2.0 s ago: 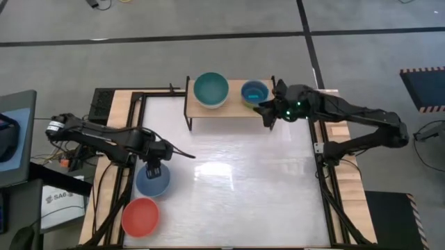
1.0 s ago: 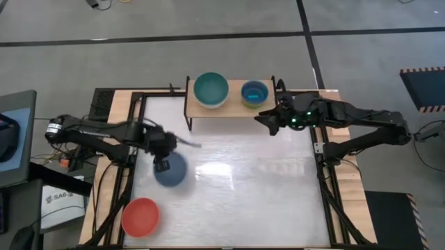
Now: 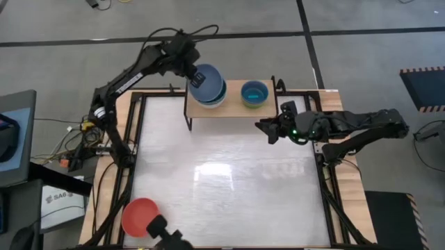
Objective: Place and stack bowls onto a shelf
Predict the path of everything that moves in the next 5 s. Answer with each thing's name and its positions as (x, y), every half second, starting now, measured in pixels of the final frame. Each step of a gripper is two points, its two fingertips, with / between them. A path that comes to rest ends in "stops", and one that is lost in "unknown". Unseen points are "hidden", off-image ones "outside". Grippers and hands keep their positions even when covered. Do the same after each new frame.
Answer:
red bowl: (140, 217) (140, 217) (140, 217) (140, 217) (140, 217) (140, 217) (140, 217) (140, 217) (140, 217) (151, 215) (169, 208)
robot's left gripper: (195, 71)/(195, 71) (196, 71)/(200, 75) (196, 57)/(202, 60) (207, 60)/(212, 65) (209, 66)/(214, 71) (204, 61)/(209, 68) (189, 110)/(191, 118) (153, 173)/(152, 181) (146, 194)/(145, 201) (151, 198)/(151, 199) (169, 196)/(169, 196)
robot's right gripper: (256, 123)/(260, 120) (256, 122)/(261, 119) (256, 119)/(261, 117) (257, 120)/(262, 118) (257, 122)/(262, 120) (260, 126)/(266, 123) (255, 144)/(261, 140) (245, 165)/(250, 159) (246, 164)/(251, 158) (245, 161)/(250, 155) (238, 157)/(241, 151)

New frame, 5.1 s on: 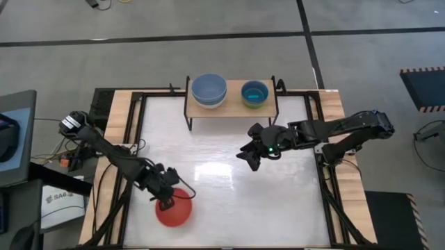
red bowl: (173, 207) (199, 172) (201, 101) (205, 87) (207, 80) (204, 80) (207, 81) (207, 82) (209, 85) (210, 88) (211, 90)
robot's left gripper: (173, 192)/(173, 192) (196, 157)/(196, 157) (194, 87)/(194, 87) (197, 69)/(197, 69) (199, 67)/(199, 67) (193, 70)/(194, 71) (196, 69)/(199, 71) (199, 57)/(201, 58) (205, 62)/(206, 63) (216, 78)/(217, 80) (217, 90)/(218, 91)
robot's right gripper: (237, 156)/(241, 150) (241, 157)/(245, 150) (250, 153)/(254, 146) (253, 141)/(258, 136) (257, 136)/(263, 131) (262, 128)/(267, 123) (265, 127)/(270, 122) (265, 126)/(270, 121) stops

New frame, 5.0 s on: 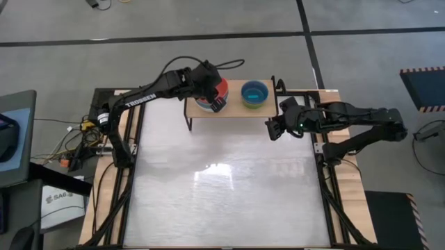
robot's left gripper: (217, 90)/(218, 91) (216, 88)/(216, 89) (217, 82)/(218, 83) (216, 75)/(217, 76) (216, 77)/(216, 77) (209, 87)/(209, 87) (208, 91)/(208, 91) (191, 93)/(191, 93) (183, 130)/(183, 130) (177, 140)/(177, 140) (180, 150)/(180, 150)
robot's right gripper: (265, 122)/(272, 119) (267, 118)/(274, 114) (266, 109)/(274, 107) (265, 111)/(273, 109) (267, 113)/(275, 110) (267, 111)/(274, 108) (266, 112)/(273, 109) (254, 119)/(258, 114) (242, 140)/(242, 139) (256, 146)/(255, 146) (268, 148)/(268, 148)

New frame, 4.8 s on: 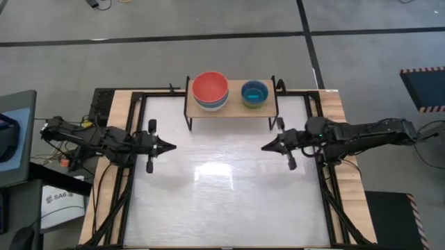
robot's right gripper: (261, 148)/(261, 147) (276, 145)/(276, 145) (280, 145)/(280, 145) (286, 148)/(286, 148) (285, 148)/(285, 148) (285, 151)/(285, 151) (283, 154)/(283, 153) stops

